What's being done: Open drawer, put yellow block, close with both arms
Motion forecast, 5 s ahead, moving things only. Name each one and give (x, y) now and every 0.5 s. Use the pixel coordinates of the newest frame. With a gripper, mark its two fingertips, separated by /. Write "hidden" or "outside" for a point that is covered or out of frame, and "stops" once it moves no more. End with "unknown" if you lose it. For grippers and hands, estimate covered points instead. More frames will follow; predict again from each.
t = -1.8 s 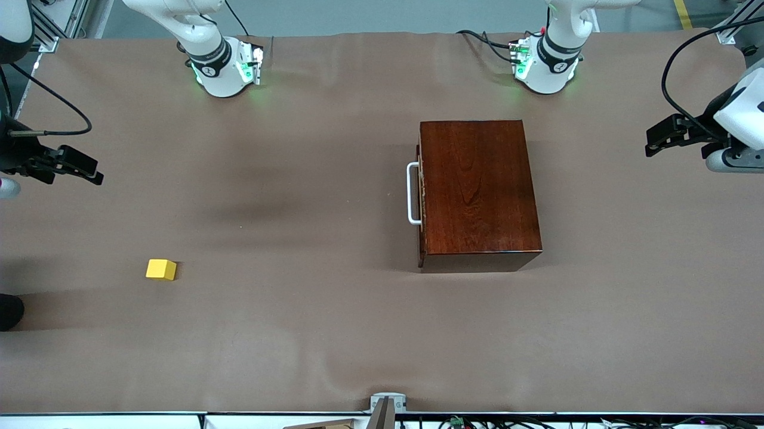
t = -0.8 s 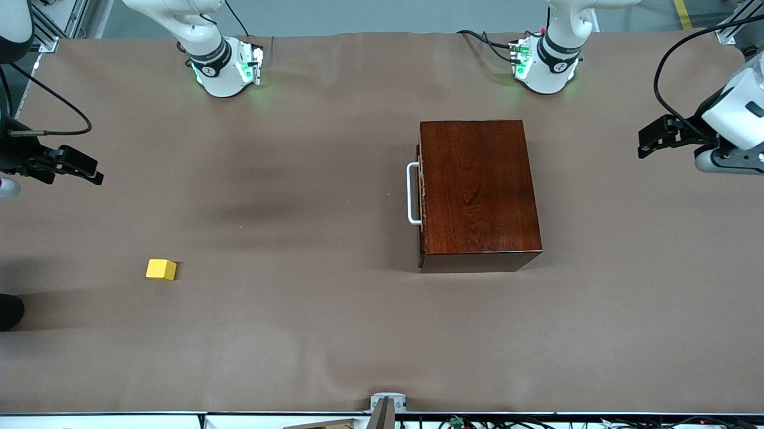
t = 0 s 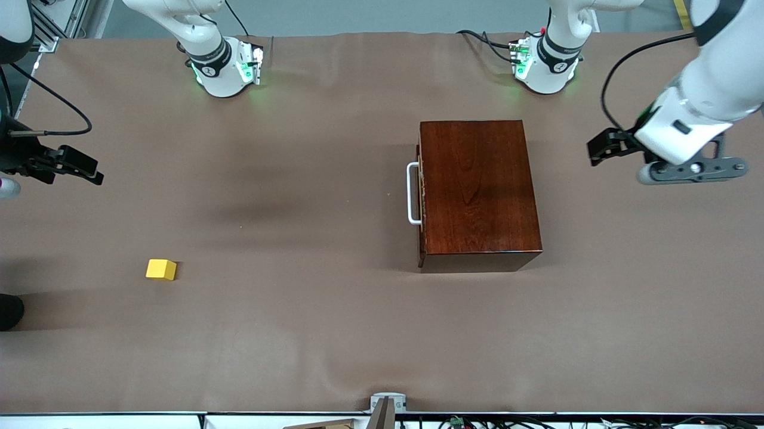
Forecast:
wooden drawer with white handle: (469, 195) (469, 195) (469, 195) (469, 195) (469, 195) (469, 195) (466, 195) (457, 195) (454, 195) (446, 195) (433, 195)
robot's left gripper: (595, 162)/(644, 159) (543, 163)/(590, 158) (471, 170)/(515, 160) (398, 188)/(437, 178) (372, 195)/(407, 188) (379, 197)/(411, 190) (381, 200)/(412, 192) (364, 201)/(396, 194) (360, 203)/(392, 197) (351, 204)/(384, 198) (325, 199)/(358, 195)

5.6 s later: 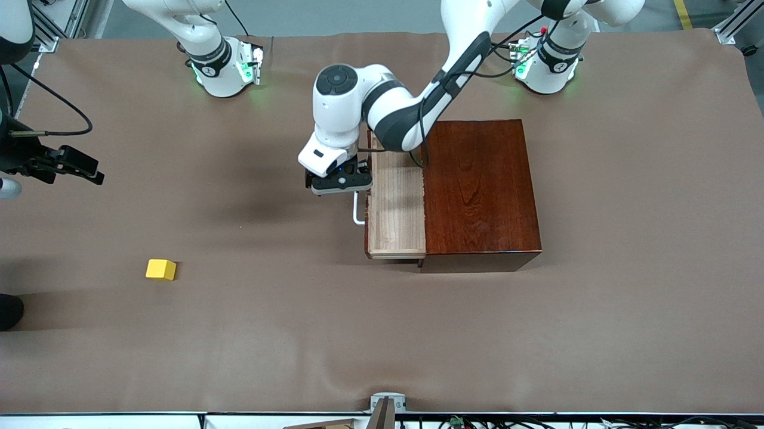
yellow block: (161, 269) (161, 269) (161, 269) (161, 269) (161, 269) (161, 269) (145, 261) (169, 216) (319, 199) (371, 213) (391, 222)
robot's left gripper: (320, 193)/(355, 190) (329, 196)/(367, 191) (430, 242)/(470, 227) (550, 251)/(593, 234) (639, 217)/(688, 203) (673, 166)/(726, 159) (671, 154)/(723, 153) (665, 162)/(717, 161) (665, 162)/(717, 161) (662, 161)/(714, 161) (658, 161)/(710, 161)
robot's right gripper: (56, 179)/(100, 180) (54, 180)/(98, 181) (43, 201)/(90, 198) (84, 250)/(124, 246) (128, 269)/(161, 266) (143, 271)/(168, 270) (138, 269)/(157, 268) (150, 218)/(174, 218) (311, 193)/(334, 195) (362, 209)/(384, 212) (379, 219)/(399, 221)

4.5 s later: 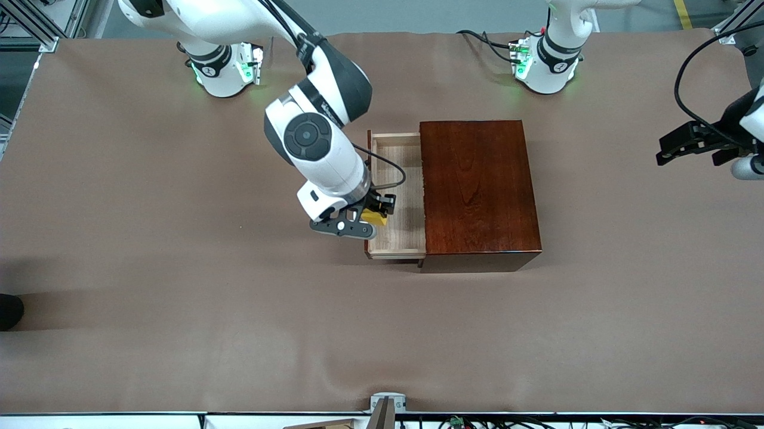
yellow block: (375, 214) (393, 223) stops
robot's left gripper: (660, 161)/(712, 161) (658, 161)/(710, 161) (658, 161)/(711, 161) (659, 162)/(711, 162) (659, 162)/(711, 162) (655, 161)/(707, 162) (638, 164)/(689, 166) (583, 180)/(628, 178) (484, 180)/(525, 168) (406, 187)/(439, 166) (359, 185)/(381, 157)
robot's right gripper: (363, 210)/(385, 213) (380, 220)/(400, 221) (381, 221)/(411, 225) (344, 199)/(382, 205) (172, 205)/(214, 211) (65, 190)/(108, 194) (62, 182)/(105, 186) (46, 177)/(90, 180) stops

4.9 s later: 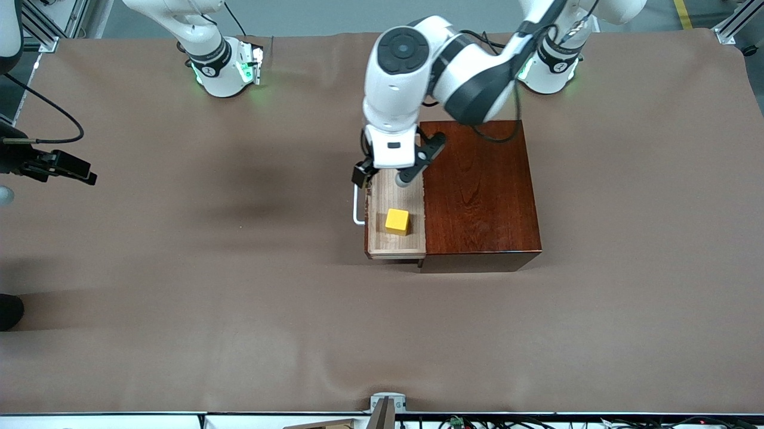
yellow block: (398, 222) (398, 222) (398, 222) (398, 222) (406, 221) (427, 220) hidden hidden hidden hidden hidden
wooden drawer with white handle: (417, 195) (417, 195) (417, 195) (417, 195) (426, 195) (448, 195) (468, 195) stops
robot's left gripper: (366, 185)/(391, 158) (346, 197)/(355, 165) (346, 202)/(349, 169) (354, 209)/(356, 177) (366, 208)/(368, 176) (393, 209)/(392, 176) (418, 209)/(415, 176) (412, 207)/(409, 172) (482, 241)/(478, 200) (580, 272)/(579, 228) (642, 250)/(653, 210)

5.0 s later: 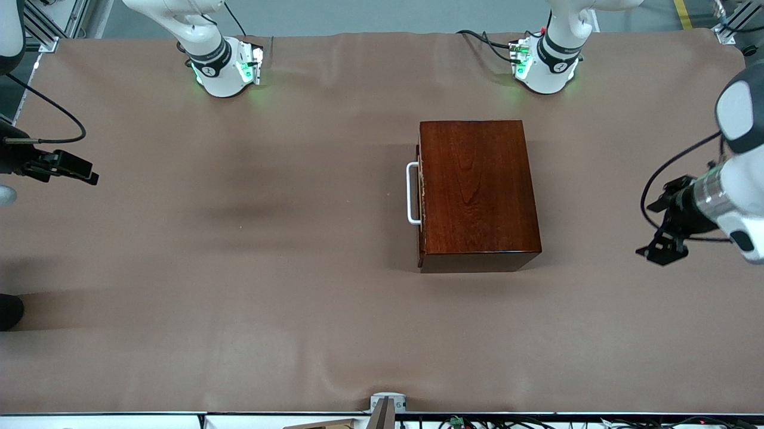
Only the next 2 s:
robot's left gripper: (642, 253)/(651, 212) (641, 205)/(671, 178) (644, 172)/(686, 160) (661, 154)/(712, 151) (653, 144)/(706, 144)

